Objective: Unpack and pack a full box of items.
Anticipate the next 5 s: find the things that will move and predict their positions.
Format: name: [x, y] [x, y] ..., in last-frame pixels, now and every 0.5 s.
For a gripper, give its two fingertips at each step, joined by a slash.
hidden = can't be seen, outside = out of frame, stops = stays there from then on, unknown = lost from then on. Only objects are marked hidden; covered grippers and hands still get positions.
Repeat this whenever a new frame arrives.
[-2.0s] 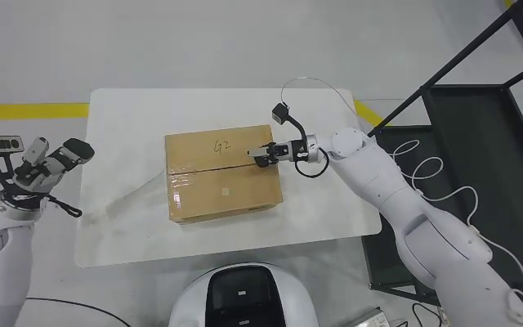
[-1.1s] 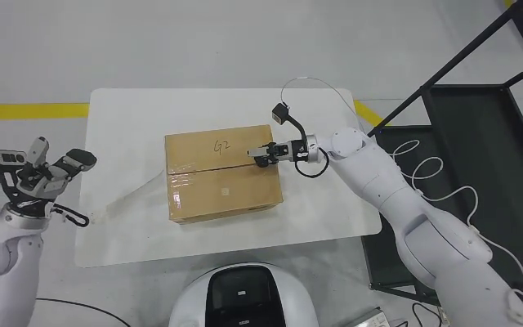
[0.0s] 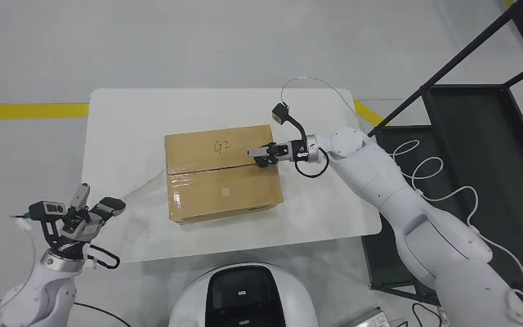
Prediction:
clear tape strip: [131, 198] [131, 198] [131, 198] [130, 197] [129, 196] [128, 191] [126, 183] [125, 175] [140, 173] [159, 173] [170, 176]
robot's left gripper: [120, 196]/[83, 187] [133, 211]/[101, 201] [133, 211]/[101, 201] [149, 209]/[119, 194] [152, 204]/[121, 187] [150, 200]/[127, 186] [135, 191]/[135, 190] [139, 174]/[139, 174] [180, 169]/[180, 169] [190, 173]/[190, 172] [197, 174]/[197, 174]

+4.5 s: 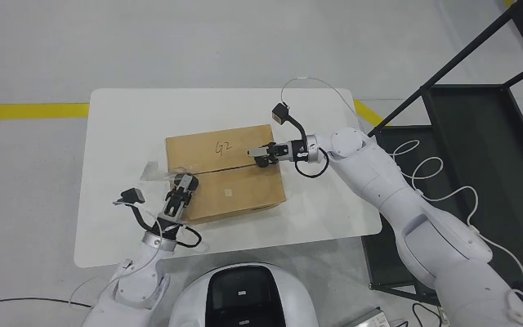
clear tape strip: [159, 173] [170, 176] [181, 178] [184, 183] [186, 188] [179, 191] [171, 195] stops
robot's left gripper: [190, 173]/[190, 172] [197, 174]/[197, 174] [207, 178]/[207, 178] [211, 181]/[211, 181] [207, 194]/[230, 190] [208, 197]/[223, 199] [199, 214]/[217, 217] [190, 228]/[194, 234] [165, 212]/[156, 217] stops

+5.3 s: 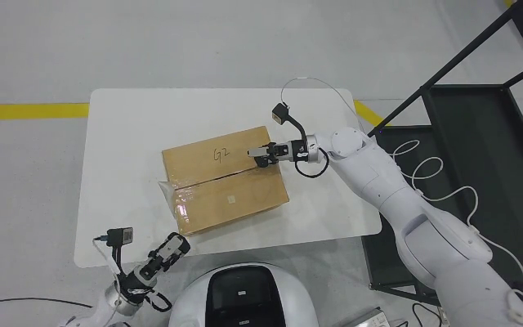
clear tape strip: [168, 196] [167, 194] [165, 178] [163, 170] [163, 169] [163, 169] [163, 169] [161, 169] [153, 168] [152, 177] [152, 177]
robot's left gripper: [186, 235]/[178, 239] [204, 239]/[207, 236] [192, 217]/[190, 204] [178, 230]/[162, 222] [166, 207]/[127, 193] [166, 207]/[127, 193] [165, 206]/[137, 189] [161, 195]/[137, 177] [163, 183]/[131, 159] [154, 189]/[124, 165] [159, 184]/[127, 158]

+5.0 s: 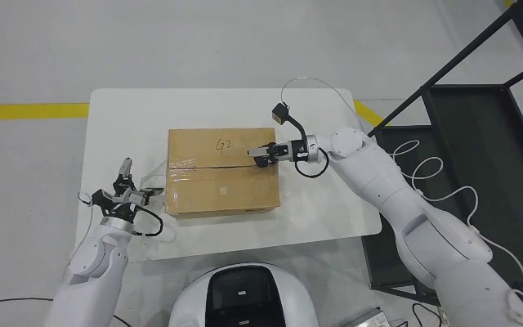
brown cardboard box: [222, 172] [222, 172] [222, 172] [222, 172] [227, 172] [231, 171] stops
clear tape strip: [152, 177] [151, 175] [152, 168] [154, 160] [168, 159] [182, 159] [191, 160] [199, 162] [207, 162] [212, 162] [216, 162]
robot's left gripper: [159, 184]/[127, 158] [155, 182]/[130, 159] [144, 171]/[143, 171] [147, 153]/[147, 152] [184, 152]/[184, 152] [195, 157]/[195, 157] [204, 157]/[206, 156] [205, 163]/[235, 159] [224, 162]/[254, 162] [248, 163]/[281, 169] [261, 166]/[289, 182]
robot's right gripper: [249, 152]/[254, 158] [249, 152]/[254, 158] [249, 152]/[254, 158] [249, 152]/[254, 158] [253, 147]/[257, 153] [257, 146]/[260, 152] [305, 123]/[296, 130] [311, 127]/[300, 135] [321, 124]/[309, 132] [327, 125]/[314, 133] [320, 125]/[309, 133]

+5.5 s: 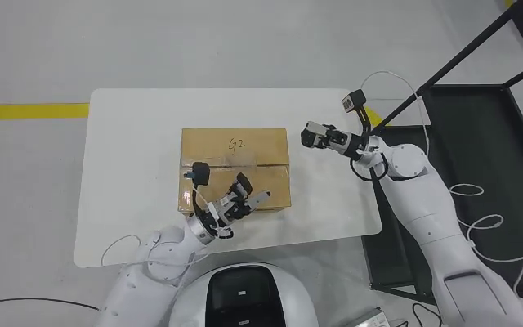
robot's left gripper: [251, 177]/[269, 196] [227, 172]/[237, 192] [139, 159]/[133, 163] [91, 171]/[77, 165] [90, 172]/[76, 165] [67, 178]/[47, 168] stops
robot's right gripper: [309, 125]/[301, 133] [302, 127]/[295, 135] [284, 131]/[281, 137] [248, 142]/[252, 146] [245, 141]/[249, 147] [185, 157]/[205, 164] [160, 160]/[187, 167] [160, 154]/[194, 161] [169, 153]/[203, 162] [183, 154]/[214, 165] [208, 145]/[235, 161]

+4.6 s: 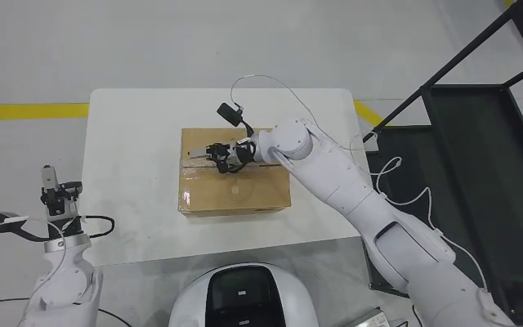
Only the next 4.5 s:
clear tape strip: [221, 162] [226, 162] [231, 163] stops
robot's right gripper: [188, 152]/[218, 164] [212, 145]/[239, 161] [241, 142]/[264, 161] [279, 133]/[297, 157] [257, 129]/[280, 146] [215, 142]/[243, 153] [207, 151]/[232, 163] [221, 150]/[245, 163] [257, 143]/[274, 161] [307, 128]/[313, 151]

